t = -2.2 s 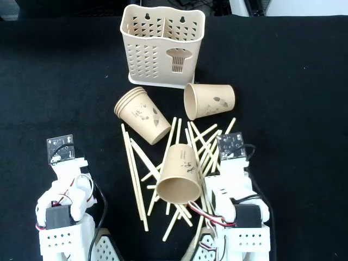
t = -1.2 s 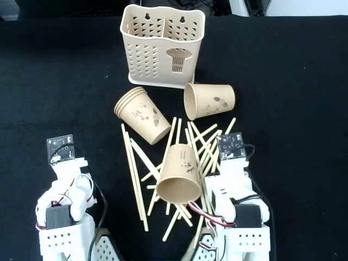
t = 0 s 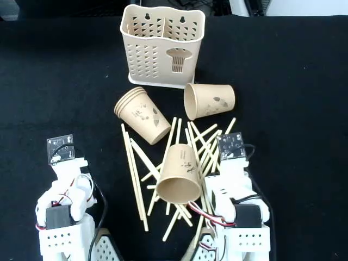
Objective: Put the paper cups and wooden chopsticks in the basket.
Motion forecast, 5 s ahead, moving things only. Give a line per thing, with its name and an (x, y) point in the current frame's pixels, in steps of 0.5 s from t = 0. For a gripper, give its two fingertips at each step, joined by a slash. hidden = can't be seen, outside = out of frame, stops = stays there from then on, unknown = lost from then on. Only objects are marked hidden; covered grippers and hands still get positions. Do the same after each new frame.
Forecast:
brown paper cup: (179, 175) (179, 175) (179, 175) (179, 175) (179, 175) (177, 175) (173, 177) (173, 177) (175, 177) (177, 184) (184, 189)
wooden chopstick: (161, 178) (161, 178) (161, 178) (161, 178) (161, 178) (160, 179) (158, 181) (158, 181) (159, 181) (146, 187) (126, 196)
wooden chopstick: (162, 184) (162, 184) (162, 184) (162, 184) (162, 184) (160, 186) (157, 189) (157, 189) (158, 189) (144, 193) (122, 198)
wooden chopstick: (162, 166) (162, 166) (162, 166) (162, 166) (162, 166) (162, 167) (161, 167) (161, 167) (161, 167) (159, 169) (156, 172)
right gripper: (220, 171)/(225, 171) (220, 171)/(225, 171) (220, 169)/(225, 169) (220, 165)/(231, 162) (211, 167)/(233, 156) (194, 175)/(217, 155) (179, 174)/(198, 154) (180, 189)/(197, 168) (175, 192)/(189, 170) (178, 185)/(188, 170) (193, 186)/(197, 180)

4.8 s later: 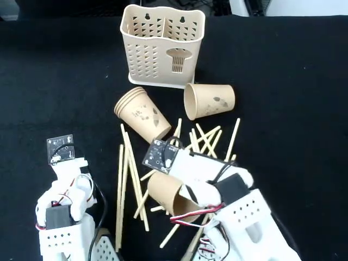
brown paper cup: (176, 196) (196, 177) (267, 148) (271, 141) (274, 133) (278, 122) (278, 122) hidden (278, 122) stops
wooden chopstick: (119, 198) (126, 198) stops
right gripper: (182, 187)/(186, 180) (209, 183)/(214, 179) (276, 152)/(281, 152) (282, 141)/(287, 142) (288, 131)/(293, 133) (289, 115)/(296, 117) (279, 106)/(293, 106) (228, 104)/(247, 97) (197, 107)/(216, 99) (193, 107)/(212, 99) (201, 104)/(219, 97)

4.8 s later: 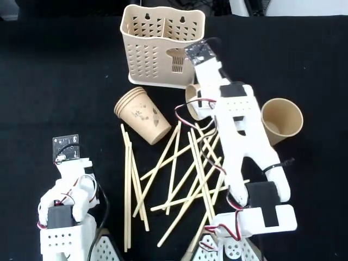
brown paper cup: (210, 101) (201, 101) (190, 101) (182, 101) (181, 101) (181, 101) (181, 101) (181, 101) (183, 102) (184, 104) (205, 100)
stack of brown paper cups: (142, 115) (142, 115) (142, 115) (142, 115) (142, 115) (142, 115) (142, 115) (142, 115) (141, 114) (139, 114) (135, 117)
wooden chopstick: (156, 171) (156, 171) (156, 172) (156, 173) (156, 173) (156, 173) (156, 173) (156, 173) (156, 173) (158, 179) (166, 197)
right gripper: (199, 106)/(216, 99) (204, 102)/(223, 93) (191, 109)/(210, 99) (180, 114)/(199, 103) (177, 113)/(196, 102) (175, 111)/(194, 100) (173, 113)/(192, 102) (171, 114)/(190, 103) (182, 111)/(196, 104) (193, 111)/(201, 106) (214, 110)/(220, 107)

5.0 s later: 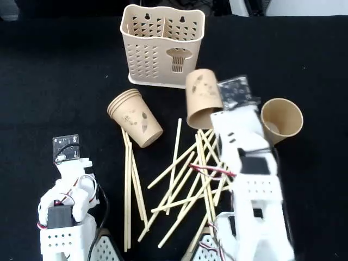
brown paper cup: (205, 100) (238, 101) (268, 102) (284, 109) (280, 117) (282, 120) stops
left gripper: (84, 175)/(88, 175) (84, 175)/(88, 175) (84, 175)/(88, 175) (84, 175)/(88, 175) (84, 175)/(88, 175) (84, 175)/(88, 175) (82, 172)/(87, 172) (80, 167)/(85, 167) (58, 138)/(74, 137) (60, 110)/(81, 110) (73, 99)/(103, 101)
right gripper: (214, 110)/(220, 107) (251, 103)/(257, 101) (285, 97)/(291, 98) (301, 102)/(306, 103) (296, 110)/(304, 112) (294, 111)/(306, 113) (278, 114)/(292, 114) (251, 122)/(268, 118) (215, 142)/(231, 135) (198, 155)/(213, 147) (197, 156)/(213, 148)

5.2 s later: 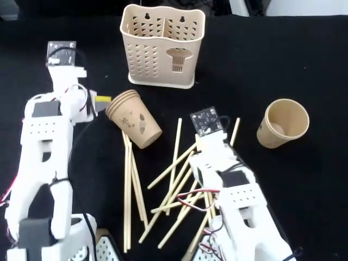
stack of brown paper cups: (133, 118) (134, 119) (139, 127) (144, 139) (150, 144) (153, 145) (151, 150) (151, 151) (151, 151) (152, 148) (152, 147)
left gripper: (74, 97)/(111, 98) (83, 96)/(113, 96) (87, 107)/(117, 113) (88, 120)/(121, 126) (101, 132)/(136, 139) (108, 135)/(143, 142) (101, 136)/(134, 143) (99, 136)/(137, 138) (116, 149)/(158, 157) (123, 141)/(166, 152) (127, 137)/(158, 150)

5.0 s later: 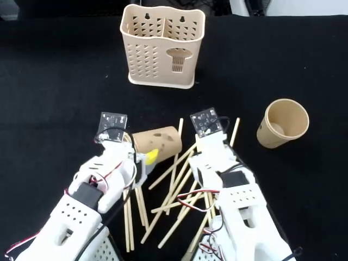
brown paper cup: (282, 123) (282, 123) (282, 123) (282, 123) (282, 123) (282, 123) (302, 133) (316, 152) (316, 153) (315, 151) (310, 141)
brown paper cup: (284, 121) (284, 121) (284, 121) (284, 121) (284, 121) (284, 121) (305, 134) (319, 153) (319, 154) (318, 152) (313, 142)
stack of brown paper cups: (152, 147) (127, 135) (102, 120) (127, 96) (193, 84) (240, 89) (265, 107) (233, 88) (178, 97) (163, 105) (160, 110)
left gripper: (127, 137)/(158, 150) (127, 138)/(141, 147) (111, 124)/(124, 136) (141, 105)/(152, 118) (203, 100)/(212, 114) (247, 102)/(255, 115) (273, 120)/(279, 132) (239, 102)/(246, 116) (193, 111)/(198, 125) (175, 118)/(180, 131) (173, 121)/(178, 134)
right gripper: (197, 157)/(213, 149) (199, 151)/(215, 145) (222, 130)/(242, 128) (274, 139)/(291, 144) (314, 159)/(327, 171) (308, 187)/(318, 201) (308, 194)/(317, 208) (304, 189)/(314, 203) (324, 173)/(334, 187) (338, 159)/(346, 171) (330, 146)/(341, 158)

